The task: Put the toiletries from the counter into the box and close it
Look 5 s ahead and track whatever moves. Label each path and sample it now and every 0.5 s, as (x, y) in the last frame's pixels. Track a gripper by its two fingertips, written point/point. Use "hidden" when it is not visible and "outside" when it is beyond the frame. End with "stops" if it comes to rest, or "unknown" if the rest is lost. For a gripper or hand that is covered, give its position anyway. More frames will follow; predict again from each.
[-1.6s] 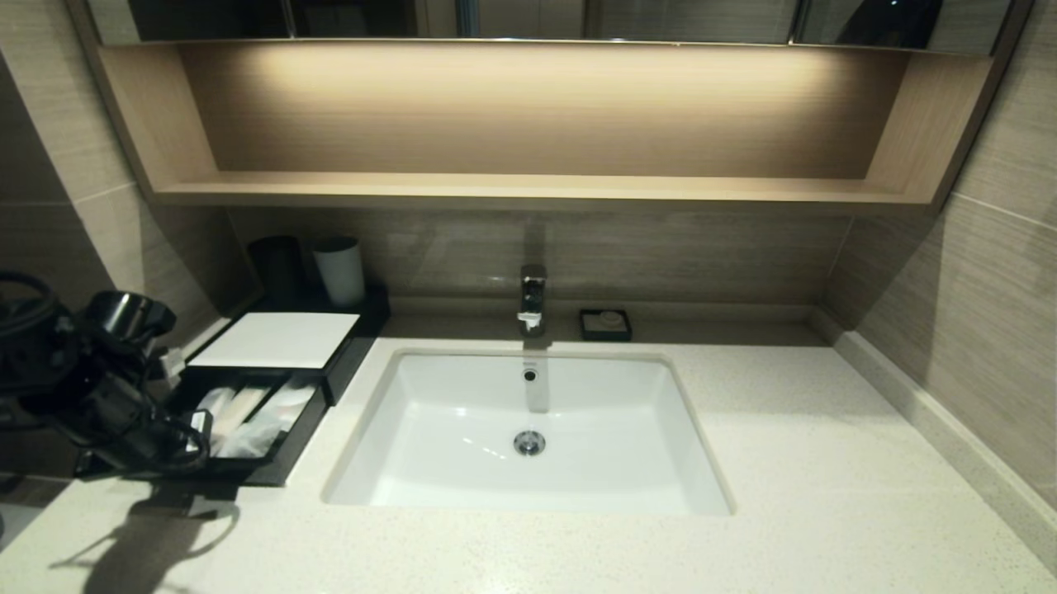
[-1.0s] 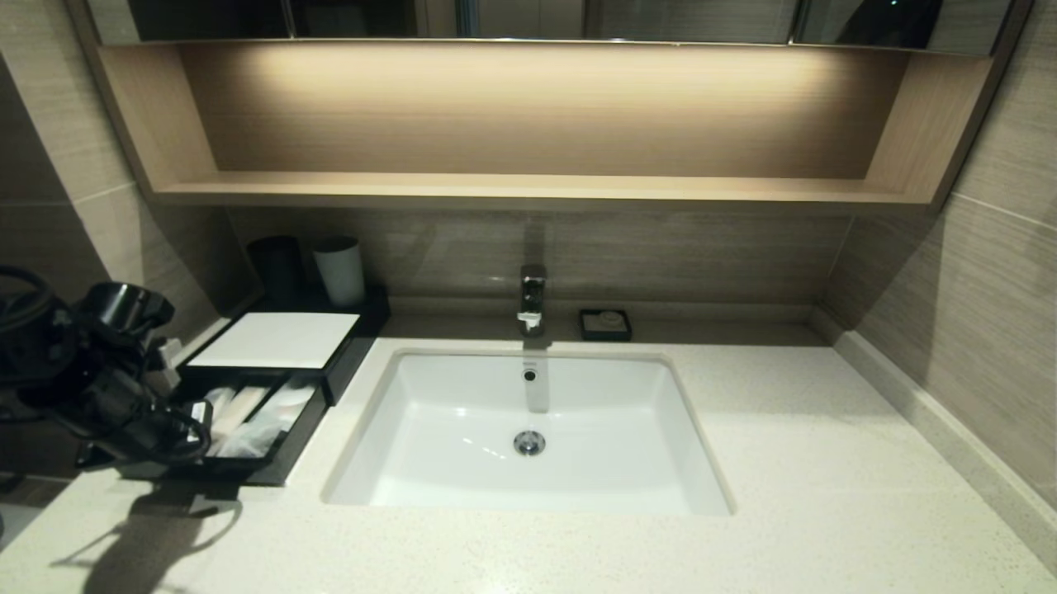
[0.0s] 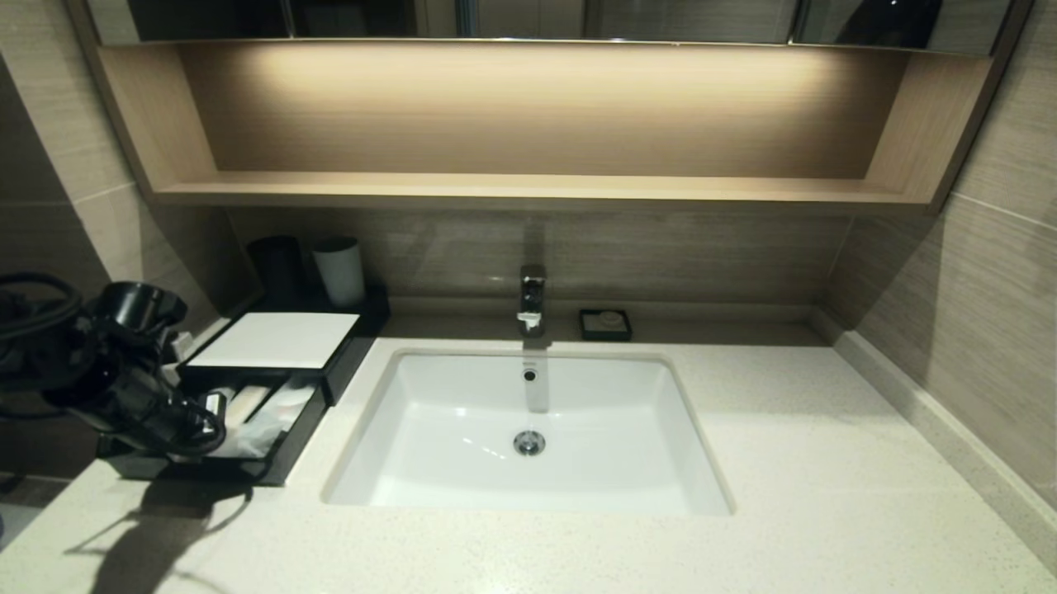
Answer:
black box drawer: (230, 427) (230, 427) (230, 427) (230, 427) (230, 427) (230, 427) (233, 423) (237, 417) (243, 408) (249, 398) (254, 391)
robot's left gripper: (198, 449)/(201, 449) (192, 432)/(194, 432) (165, 451)/(168, 451) (151, 490)/(154, 489) (150, 509)/(153, 509) (169, 496)/(171, 495) (178, 483)/(181, 482) (184, 470)/(186, 469) (191, 448)/(193, 447) (198, 439)/(200, 439) (209, 432)/(211, 431)

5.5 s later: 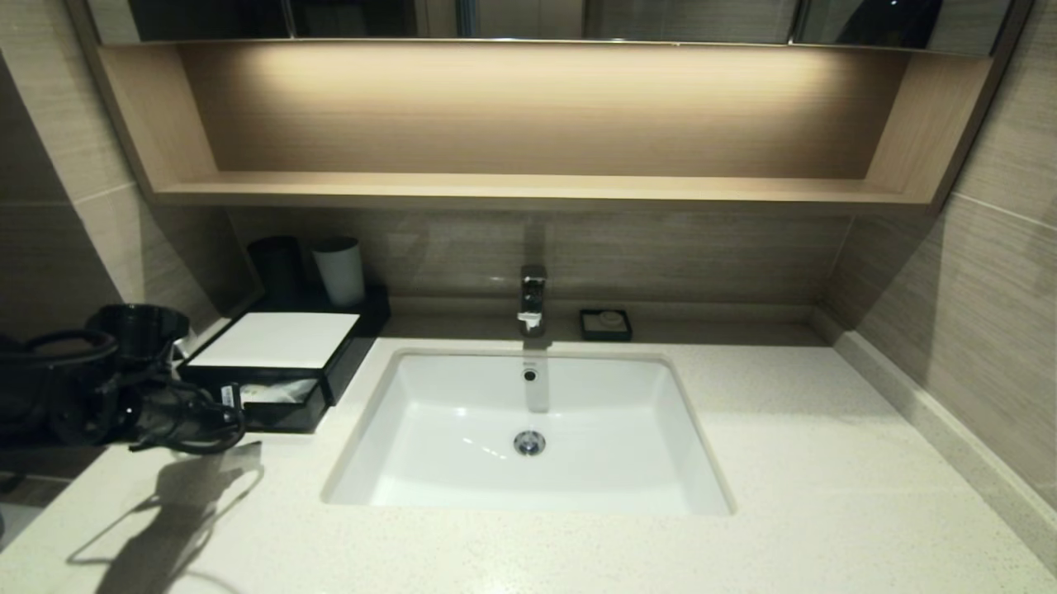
black box drawer: (259, 383) (264, 377) (268, 370) (272, 364) stops
robot's left gripper: (219, 420)/(221, 419) (228, 414)/(230, 414) (235, 409)/(237, 409) (242, 402)/(244, 402) (248, 393)/(250, 393) (251, 389)/(252, 389) (250, 391)/(252, 391) (238, 406)/(241, 405) (219, 410)/(221, 410) (209, 423)/(212, 423) (196, 463)/(199, 463)

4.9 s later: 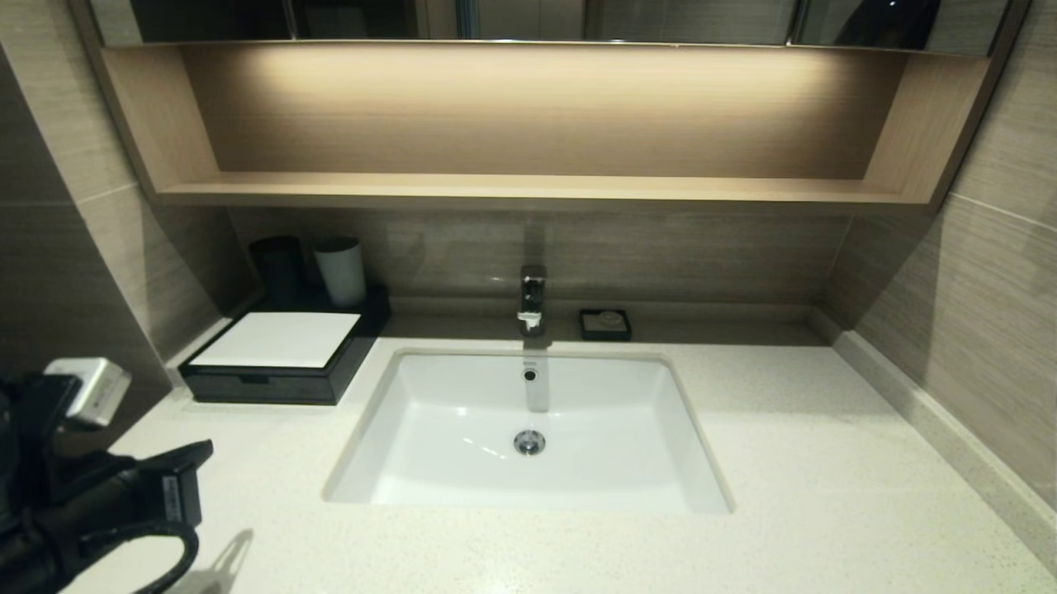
robot's left gripper: (204, 447)/(206, 447) (178, 512)/(180, 512) (132, 585)/(135, 585) (79, 590)/(82, 590) outside outside outside outside outside outside outside

